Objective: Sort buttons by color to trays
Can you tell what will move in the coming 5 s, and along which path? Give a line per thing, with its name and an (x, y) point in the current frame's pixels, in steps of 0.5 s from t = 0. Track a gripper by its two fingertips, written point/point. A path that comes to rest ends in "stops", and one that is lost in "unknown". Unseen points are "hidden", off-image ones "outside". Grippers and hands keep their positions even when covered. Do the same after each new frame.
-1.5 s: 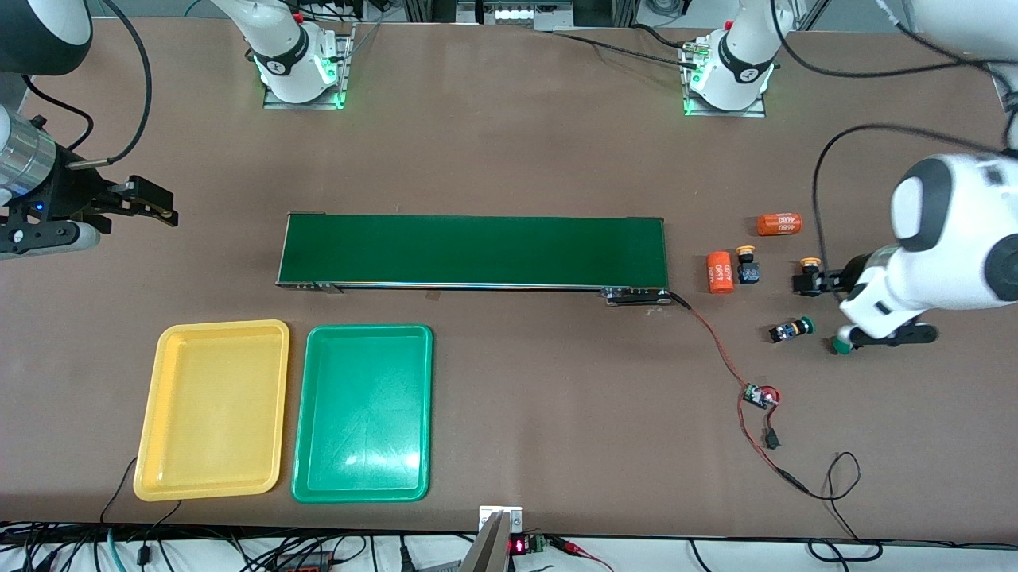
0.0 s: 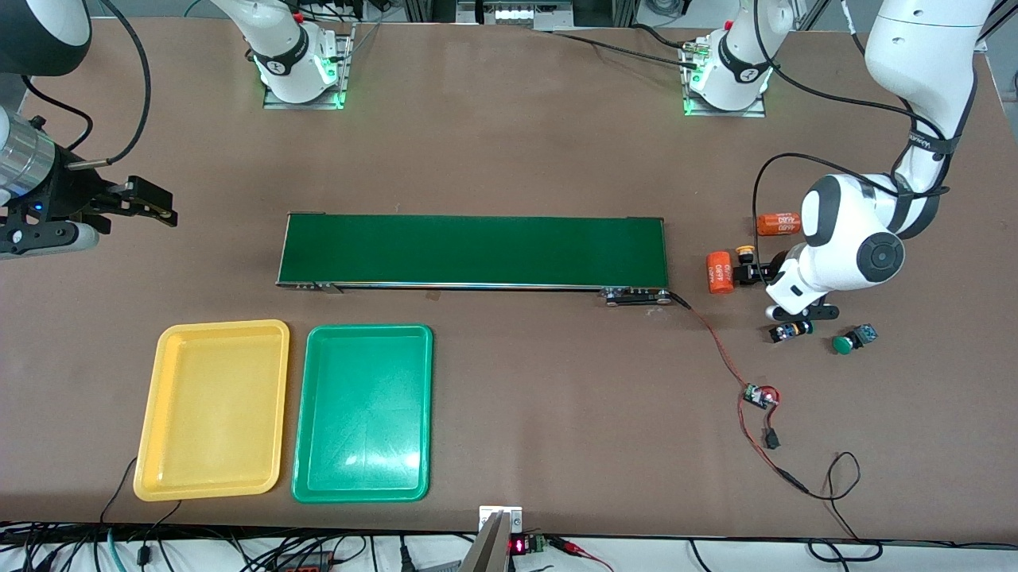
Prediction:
yellow push button: (748, 265) (748, 265) (748, 265) (748, 265) (748, 265) (749, 266) (750, 268) (678, 256) (639, 256) (629, 257) (620, 257)
robot's left gripper: (737, 276)/(776, 275) (733, 275)/(773, 274) (737, 275)/(776, 274) (741, 274)/(780, 272) (739, 270)/(775, 267) (741, 268)/(758, 267) (745, 272)/(765, 273) (658, 253)/(677, 257) (628, 259)/(647, 262) (675, 269)/(720, 270) (799, 268)/(839, 276)

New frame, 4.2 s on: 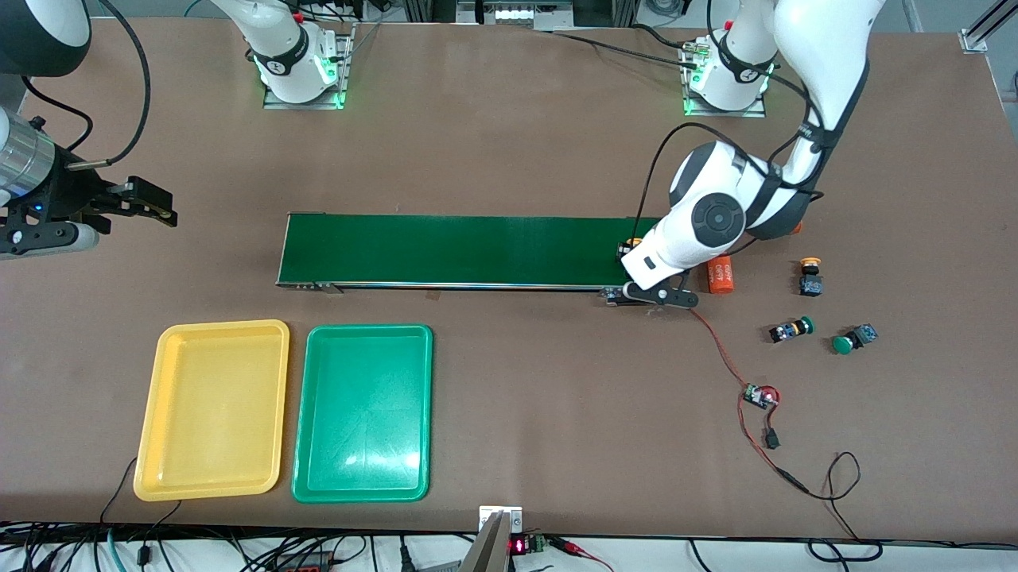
yellow push button: (633, 257) (625, 257) (616, 257) (605, 257) (595, 257) (586, 257) (576, 257) (565, 257) (555, 257) (545, 257) (535, 256)
yellow push button: (810, 276) hidden (810, 276) (810, 276) (810, 276) (810, 276) (814, 275) (784, 269) (703, 255) (654, 249) (635, 251)
robot's left gripper: (625, 263)/(653, 268) (764, 275)/(809, 274) (794, 268)/(832, 279) (802, 275)/(841, 287) (796, 278)/(833, 290) (798, 280)/(826, 288) (803, 281)/(819, 287) (816, 271)/(833, 278) (713, 258)/(732, 265) (629, 256)/(647, 259) (617, 260)/(647, 265)

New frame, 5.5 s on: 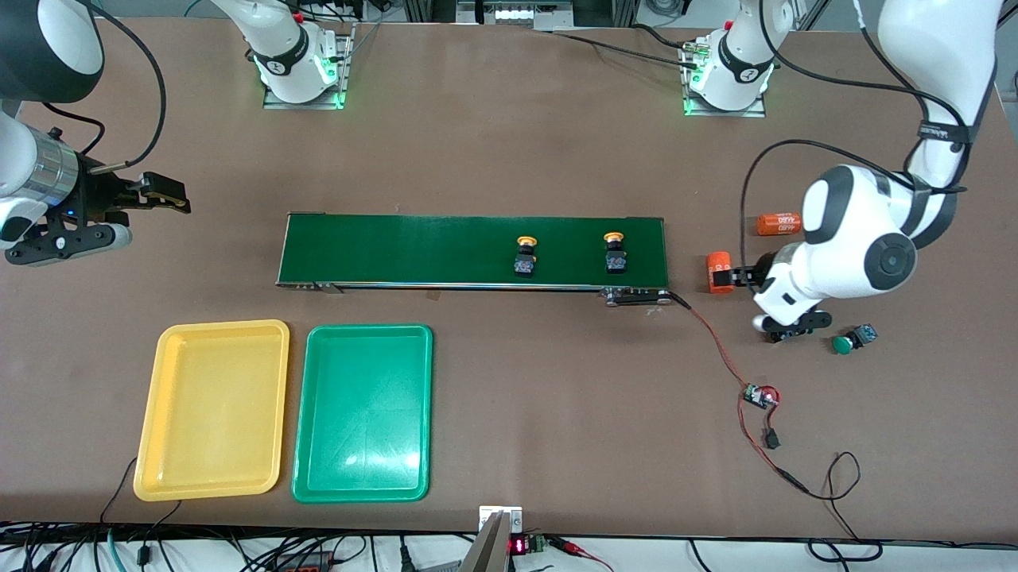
yellow push button: (525, 256) (515, 256) (505, 256) (494, 256) (485, 256) (475, 256) (465, 255) (455, 255) (444, 254) (434, 254) (425, 254)
yellow push button: (614, 253) (605, 253) (595, 252) (585, 251) (575, 251) (565, 251) (554, 251) (544, 251) (535, 251) (524, 251) (514, 251)
orange cylinder: (721, 272) (721, 272) (723, 272) (730, 272) (699, 258) (653, 251) (632, 254) (620, 253) (608, 253) (597, 252) (587, 251)
robot's left gripper: (716, 279)/(757, 276) (710, 270)/(750, 269) (702, 274)/(738, 274) (714, 275)/(734, 280) (683, 247)/(704, 261) (643, 236)/(654, 256) (628, 241)/(634, 263) (691, 261)/(710, 301) (765, 299)/(791, 337) (773, 311)/(795, 350) (763, 308)/(783, 346)
robot's right gripper: (129, 221)/(185, 208) (131, 220)/(187, 207) (152, 197)/(205, 185) (181, 165)/(233, 160) (269, 168)/(319, 168) (305, 186)/(354, 185) (314, 189)/(363, 188) (311, 188)/(359, 187) (314, 198)/(362, 197) (337, 227)/(382, 226) (360, 240)/(404, 241)

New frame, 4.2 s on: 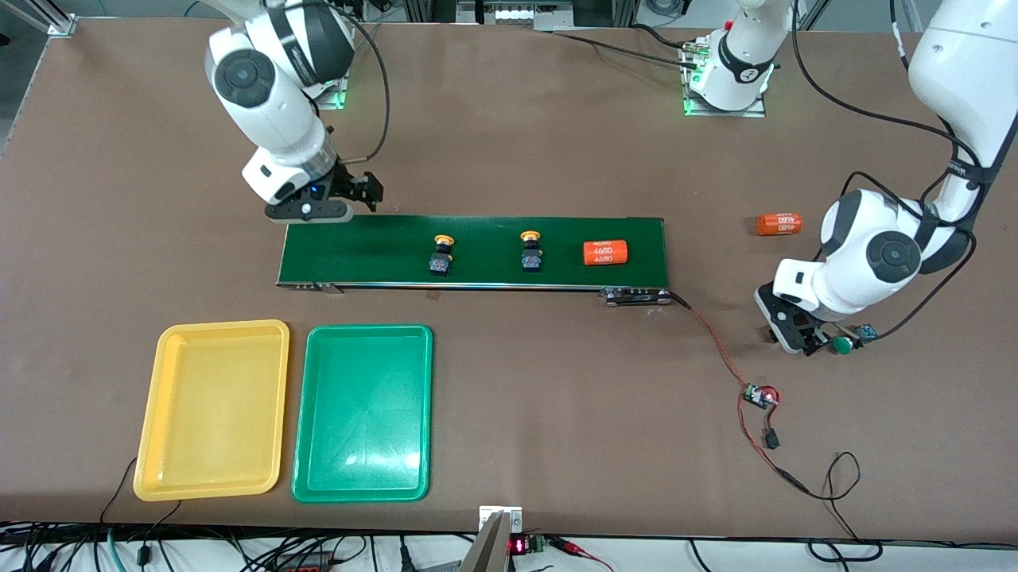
yellow push button: (441, 254) (431, 254) (422, 254) (413, 255) (405, 256) (309, 292) (224, 340) (218, 355) stops
yellow push button: (531, 251) (521, 251) (511, 251) (501, 250) (491, 250) (481, 249) (472, 249) (462, 249) (453, 249) (443, 249) (433, 249)
orange cylinder: (604, 253) (594, 252) (584, 251) (574, 251) (564, 251) (555, 251) (545, 251) (536, 251) (526, 250) (517, 249) (508, 249)
green push button: (791, 329) hidden hidden hidden hidden hidden hidden hidden hidden (618, 254) (615, 253)
robot's left gripper: (767, 306)/(791, 344) (768, 310)/(789, 348) (765, 308)/(785, 345) (770, 319)/(778, 336) (736, 310)/(741, 325) (651, 275)/(662, 288) (627, 250)/(640, 258) (622, 258)/(636, 264) (619, 263)/(635, 268) (622, 259)/(665, 272) (757, 243)/(792, 269)
robot's right gripper: (323, 209)/(370, 208) (341, 233)/(386, 234) (370, 239)/(414, 240) (380, 247)/(423, 248) (390, 265)/(409, 265) (292, 306)/(314, 305) (206, 351)/(227, 348) (205, 365)/(225, 364) (195, 368)/(232, 365) (203, 354)/(250, 350) (256, 289)/(301, 287)

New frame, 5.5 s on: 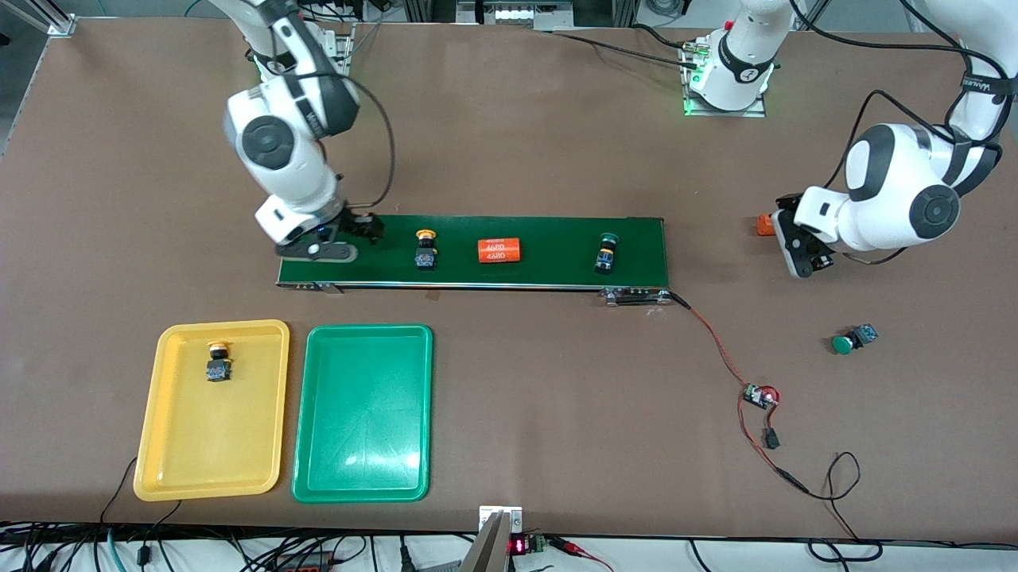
yellow push button: (425, 249) (416, 249) (409, 248) (406, 249) (310, 289) (263, 329) (230, 359) (235, 360) stops
orange cylinder: (498, 249) (490, 249) (480, 249) (471, 249) (460, 249) (450, 249) (440, 249) (430, 249) (421, 249) (411, 248) (400, 248)
green push button: (606, 253) (596, 253) (587, 253) (578, 253) (566, 253) (557, 253) (548, 253) (538, 253) (527, 253) (517, 252) (507, 251)
orange cylinder: (779, 224) (779, 224) (779, 224) (779, 224) (779, 224) (779, 221) (780, 226) (769, 248) (697, 247) (645, 234) (635, 230)
robot's left gripper: (773, 217)/(788, 257) (777, 210)/(784, 251) (783, 204)/(789, 243) (778, 203)/(784, 240) (776, 207)/(784, 243) (770, 203)/(778, 237) (780, 218)/(784, 237) (764, 243)/(774, 264) (685, 240)/(704, 255) (635, 222)/(649, 240) (640, 228)/(639, 249)
robot's right gripper: (326, 239)/(370, 241) (368, 236)/(411, 238) (391, 254)/(429, 255) (396, 266)/(415, 266) (302, 301)/(325, 300) (231, 347)/(252, 345) (222, 365)/(242, 363) (226, 364)/(249, 362) (217, 366)/(260, 362) (226, 350)/(271, 347) (275, 275)/(321, 274)

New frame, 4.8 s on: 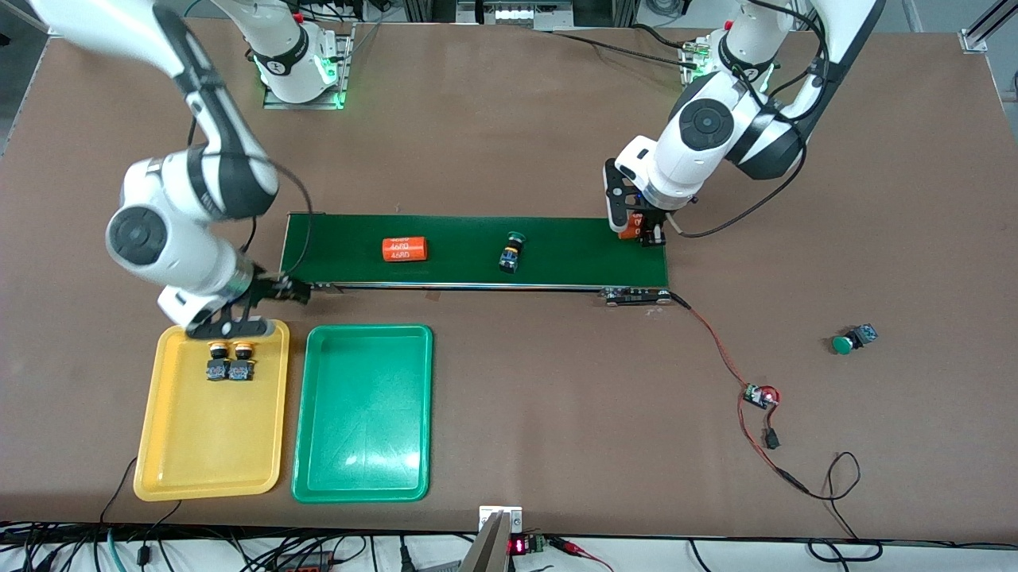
orange cylinder: (404, 248) (395, 248) (385, 248) (376, 248) (366, 248) (357, 248) (348, 248) (340, 248) (332, 248) (325, 248) (318, 248)
green push button: (511, 251) (501, 251) (491, 251) (481, 251) (473, 251) (464, 251) (456, 251) (448, 251) (440, 253) (402, 285) (351, 330)
orange cylinder: (638, 226) (632, 237) (632, 246) (628, 252) (617, 254) (609, 254) (601, 253) (592, 253) (583, 253) (575, 252) (566, 251)
robot's left gripper: (636, 219)/(640, 241) (633, 232)/(630, 252) (634, 244)/(633, 264) (673, 247)/(686, 288) (795, 253)/(826, 288) (835, 282)/(870, 314) (851, 305)/(884, 338) (855, 320)/(886, 354) (850, 319)/(878, 353) (842, 320)/(867, 356) (847, 331)/(860, 350)
robot's right gripper: (256, 304)/(302, 301) (312, 251)/(359, 253) (346, 242)/(391, 248) (398, 236)/(441, 242) (406, 238)/(449, 245) (411, 242)/(453, 251) (410, 252)/(453, 260) (413, 252)/(456, 259) (426, 258)/(446, 260) (399, 294)/(416, 295) (329, 351)/(345, 349)

